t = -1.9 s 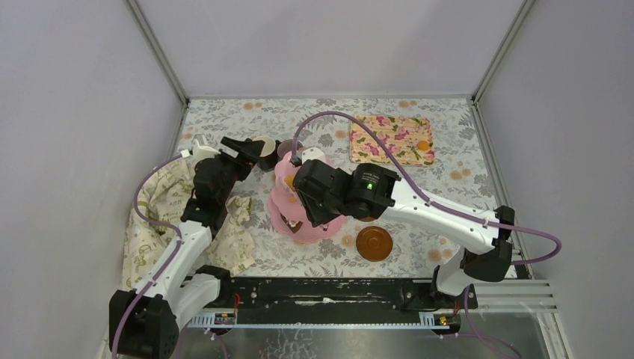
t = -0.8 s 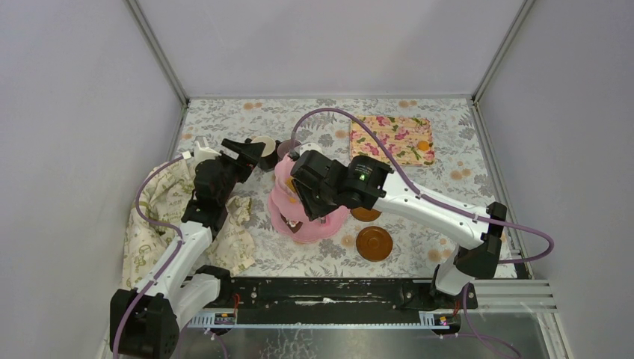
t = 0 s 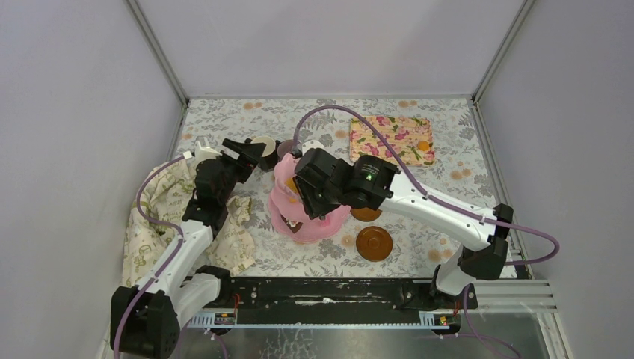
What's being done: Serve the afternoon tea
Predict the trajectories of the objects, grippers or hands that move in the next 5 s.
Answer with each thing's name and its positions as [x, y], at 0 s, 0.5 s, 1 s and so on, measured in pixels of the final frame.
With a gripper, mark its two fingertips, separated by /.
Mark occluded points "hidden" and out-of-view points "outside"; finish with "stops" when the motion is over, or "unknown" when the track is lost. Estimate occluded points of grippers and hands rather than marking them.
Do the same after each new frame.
pink-tipped tongs: hidden [307, 203] [309, 203] [311, 203] [312, 202] [326, 215] [347, 237] [375, 260] [383, 263] [389, 266] [389, 266]
robot's right gripper: [306, 209]/[317, 204] [311, 210]/[321, 205] [313, 208]/[324, 202] [314, 209]/[326, 203] [318, 207]/[329, 201] [323, 211]/[334, 204] [342, 200]/[353, 194] [365, 197]/[376, 193] [372, 224]/[389, 219] [378, 242]/[391, 239] [374, 240]/[386, 238]

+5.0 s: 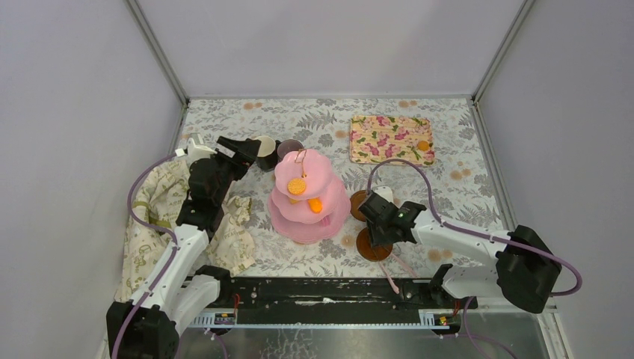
pink-tipped tongs: [389, 266] [389, 266] [387, 265] [362, 259] [355, 259] [355, 259] [355, 259] [355, 259] [364, 264] [372, 265] [372, 244]
robot's right gripper: [374, 240]/[386, 238] [374, 239]/[381, 238] [377, 238]/[378, 238] [379, 234]/[379, 234] [380, 222]/[380, 222] [373, 233]/[382, 231] [374, 239]/[383, 237] [372, 242]/[381, 239] [375, 241]/[378, 240] [376, 239]/[376, 239] [377, 212]/[377, 212]

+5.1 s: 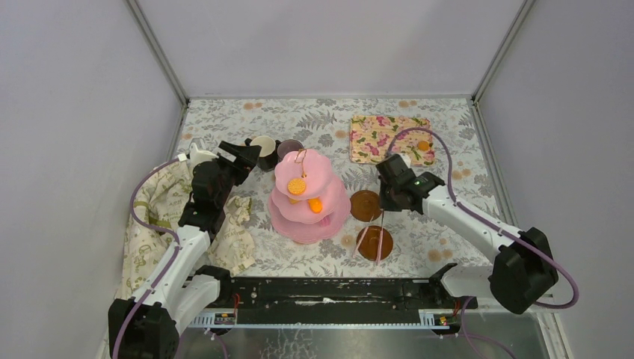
pink-tipped tongs: [373, 237] [382, 203] [390, 184] [393, 191] stops
robot's right gripper: [384, 206]/[384, 206] [402, 186]/[402, 186] [421, 186]/[421, 186] [420, 194]/[422, 208] [418, 170]/[432, 183] [404, 174]/[422, 177] [395, 183]/[411, 183] [396, 187]/[407, 187] [399, 187]/[403, 187] [398, 187]/[405, 188] [394, 177]/[410, 178]

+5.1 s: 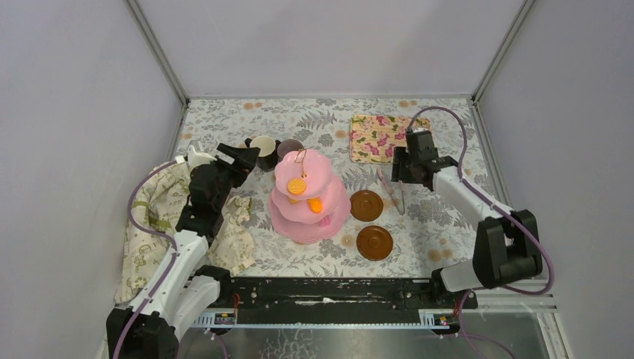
pink-tipped tongs: [395, 187] [395, 187] [395, 187] [395, 187] [396, 187] [397, 187] [397, 187] [403, 173] [416, 157] [419, 160] [421, 154]
robot's right gripper: [393, 176]/[411, 177] [385, 153]/[411, 159] [386, 174]/[411, 179] [387, 194]/[412, 196] [390, 198]/[410, 200] [392, 198]/[407, 199] [395, 198]/[402, 198] [397, 186]/[403, 186] [409, 169]/[415, 170] [414, 172]/[421, 174] [415, 165]/[423, 168]

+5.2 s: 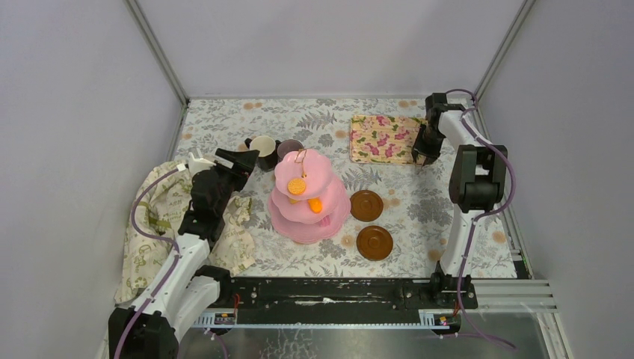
pink-tipped tongs: [422, 152] [422, 150] [423, 148] [422, 147] [418, 146] [413, 145] [386, 150] [357, 160] [340, 169] [333, 176] [330, 179]
orange pastry: hidden hidden hidden hidden hidden hidden hidden [348, 133] [328, 143] [321, 151] [316, 155]
robot's right gripper: [416, 161]/[424, 164] [413, 160]/[422, 163] [413, 159]/[421, 162] [414, 159]/[420, 161] [414, 161]/[420, 163] [407, 158]/[413, 160] [385, 157]/[392, 157] [353, 171]/[360, 170] [337, 181]/[345, 178] [332, 190]/[339, 188] [329, 191]/[336, 189]

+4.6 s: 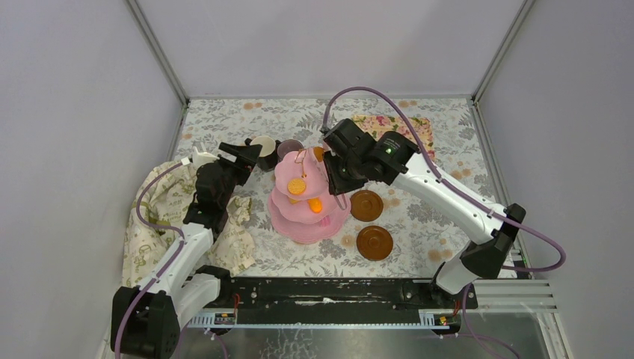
orange pastry: [319, 154] [315, 156] [314, 156] [314, 156] [313, 157] [313, 159] [312, 160] stops

